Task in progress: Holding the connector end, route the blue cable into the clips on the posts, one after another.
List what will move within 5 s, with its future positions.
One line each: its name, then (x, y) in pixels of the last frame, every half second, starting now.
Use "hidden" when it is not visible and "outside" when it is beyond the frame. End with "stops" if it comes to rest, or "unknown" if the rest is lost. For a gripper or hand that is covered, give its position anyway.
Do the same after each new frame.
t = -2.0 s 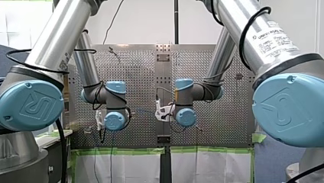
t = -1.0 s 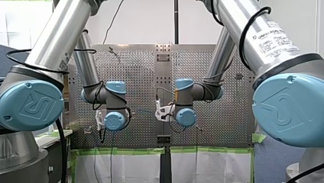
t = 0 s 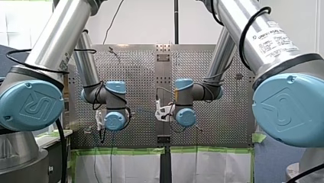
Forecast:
blue cable: (112, 140) (112, 140) (112, 140) (112, 140) (112, 140) (112, 140) (112, 140) (110, 142) (109, 142) (107, 134) (105, 127)
robot's left gripper: (127, 111) (127, 111) (127, 111) (127, 111) (127, 111) (127, 111) (127, 112) (126, 118) (127, 117) (118, 108) (117, 93)
robot's right gripper: (173, 109) (173, 108) (173, 109) (173, 109) (173, 109) (173, 109) (173, 109) (168, 109) (169, 114) (166, 97) (162, 79)

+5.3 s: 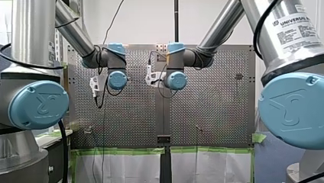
blue cable: (104, 122) (106, 114) (101, 110) (96, 108) (95, 106) (90, 106) (88, 106) (92, 108) (96, 109) (97, 110) (94, 110)
robot's left gripper: (117, 81) (115, 63) (110, 52) (110, 50) (106, 47) (101, 47) (102, 48) (105, 50) stops
robot's right gripper: (162, 80) (157, 75) (153, 64) (147, 54) (141, 54) (139, 50) (138, 48) (140, 52) (140, 54) (140, 53) (143, 55)

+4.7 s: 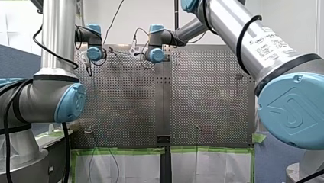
blue cable: (96, 110) (93, 110) (92, 111) (94, 111) (95, 111) (96, 111) (98, 110) (102, 109) stops
robot's left gripper: (104, 53) (103, 50) (104, 53) (105, 55) (102, 55) (102, 57) (101, 57) (103, 51) (107, 45) (110, 47) (111, 48)
robot's right gripper: (141, 54) (144, 55) (146, 52) (146, 52) stops

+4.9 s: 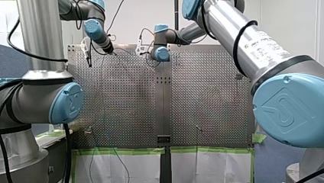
robot's left gripper: (111, 49) (112, 47) (117, 52) (120, 48) (121, 47) (121, 45) (121, 48) (121, 48) (122, 48) (127, 57) (131, 65)
robot's right gripper: (146, 54) (146, 54) (147, 54) (146, 54) (147, 54) (146, 55) (146, 55) (146, 55) (147, 55) (150, 62) (154, 73)

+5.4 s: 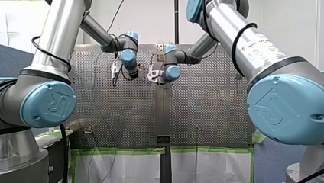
blue cable: (100, 104) (100, 103) (106, 102) (105, 99) (105, 96) (105, 94) (108, 93) (110, 94) (114, 95) (116, 96) (120, 97)
robot's left gripper: (136, 75) (139, 84) (143, 93) (151, 105) (158, 115) (167, 119) (173, 123) (171, 130) (177, 132) (184, 133) (189, 135)
robot's right gripper: (159, 81) (162, 92) (166, 101) (171, 109) (177, 116) (183, 122) (192, 128) (199, 129) (205, 128) (212, 128) (216, 130)

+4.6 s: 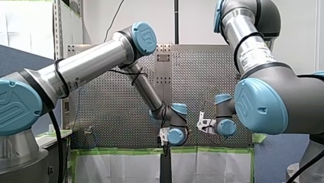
blue cable: (117, 96) (121, 97) (124, 98) (127, 99) stops
robot's left gripper: (186, 130) (190, 135) (196, 137) (196, 134) (197, 133) (195, 133) (198, 133) (197, 131) (196, 133) (199, 132) (198, 135)
robot's right gripper: (212, 128) (219, 131) (226, 129) (224, 135) (225, 133) (225, 130) (226, 129) (225, 126) (224, 124) (223, 124) (223, 129)

